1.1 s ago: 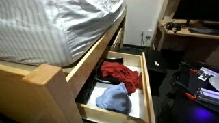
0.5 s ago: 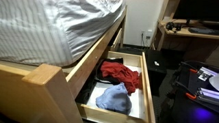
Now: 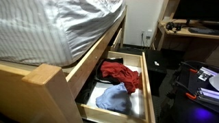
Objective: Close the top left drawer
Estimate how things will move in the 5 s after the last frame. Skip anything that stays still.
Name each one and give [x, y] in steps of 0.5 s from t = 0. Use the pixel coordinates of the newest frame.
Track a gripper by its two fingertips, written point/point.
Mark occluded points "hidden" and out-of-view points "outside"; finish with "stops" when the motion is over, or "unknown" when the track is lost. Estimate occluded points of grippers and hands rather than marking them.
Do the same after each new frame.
wooden drawer with red and blue clothes: [116, 87] [116, 87] [116, 87] [116, 87] [116, 87] [116, 87] [116, 87] [113, 86] [111, 86] [109, 85] [98, 84]
black robot gripper: outside outside [162, 36]/[179, 33] [169, 50]/[186, 46] [165, 54]/[183, 50] [161, 63]/[178, 62] [158, 64]/[174, 65] [151, 63]/[166, 64] [144, 62]/[157, 63] [141, 61]/[153, 63] [129, 64]/[138, 66]

